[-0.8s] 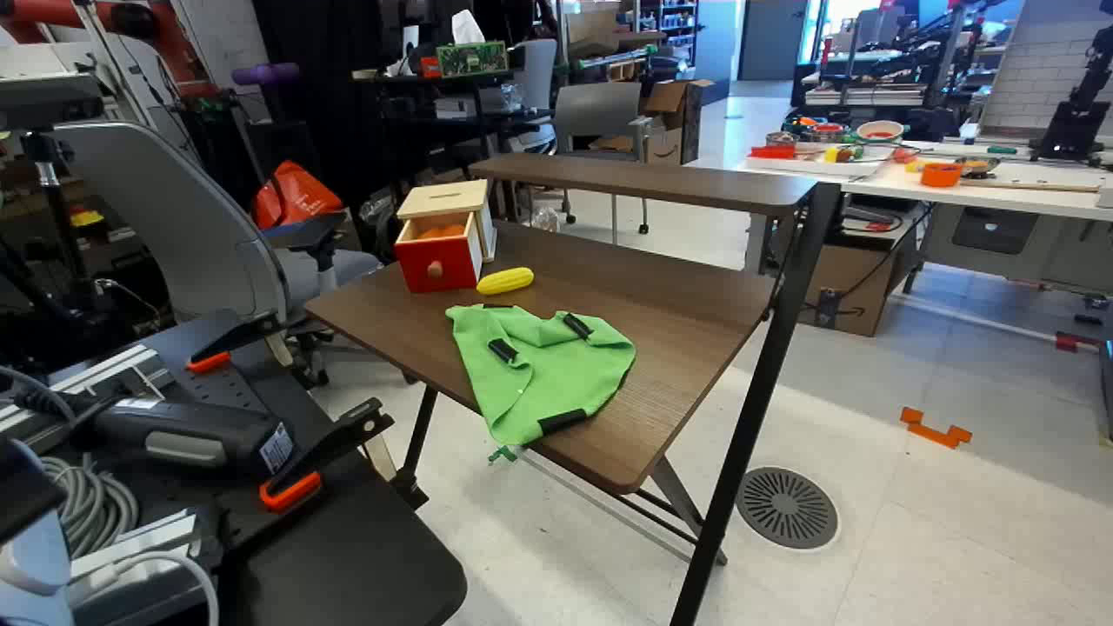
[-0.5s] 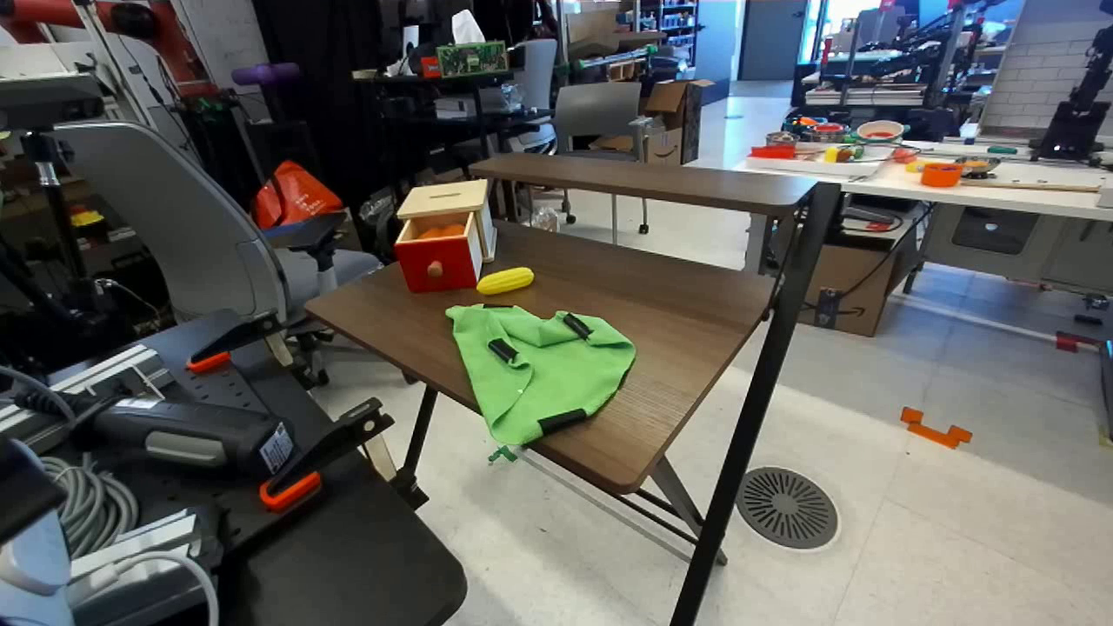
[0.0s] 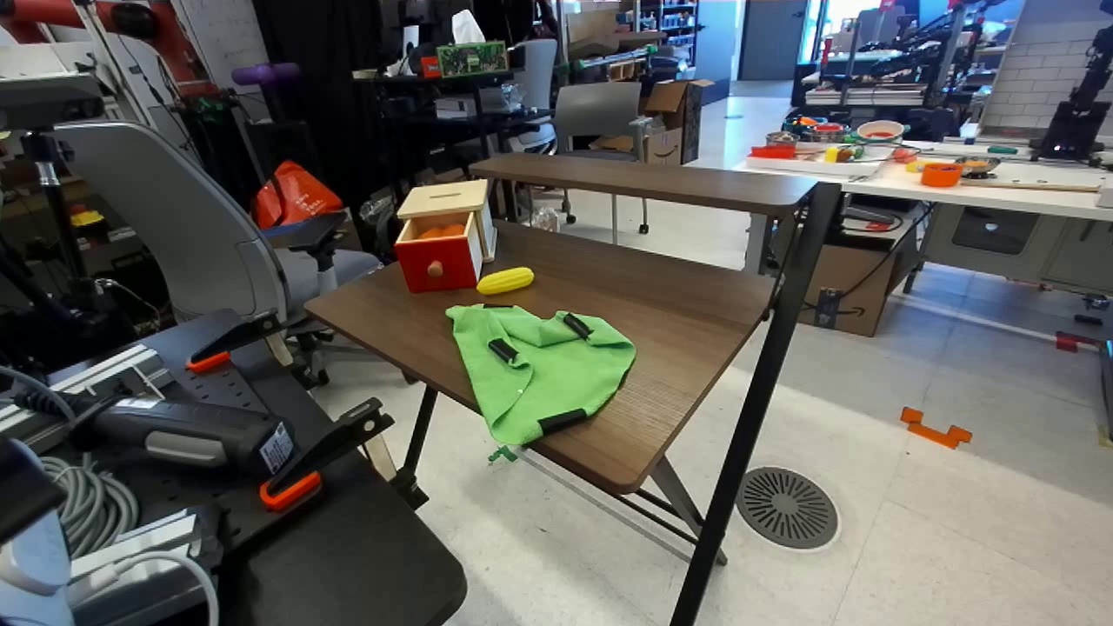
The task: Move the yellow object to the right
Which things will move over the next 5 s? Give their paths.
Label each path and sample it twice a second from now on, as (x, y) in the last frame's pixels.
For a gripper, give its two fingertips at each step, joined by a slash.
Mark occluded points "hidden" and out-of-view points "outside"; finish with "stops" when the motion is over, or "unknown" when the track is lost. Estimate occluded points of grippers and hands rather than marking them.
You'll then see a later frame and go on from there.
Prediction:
yellow toy corn: (504, 280) (504, 280) (504, 280) (504, 280) (504, 280) (504, 280) (504, 280) (512, 269) (559, 239) (611, 260) (640, 301)
gripper: outside (357, 26)/(345, 12) (426, 197)/(421, 176) (485, 238)/(477, 216) (502, 259)/(493, 238) (499, 276)/(490, 255) (504, 292)/(497, 275) (511, 283)/(508, 275) (555, 236)/(553, 231) (615, 265)/(613, 259) (642, 325)/(641, 318)

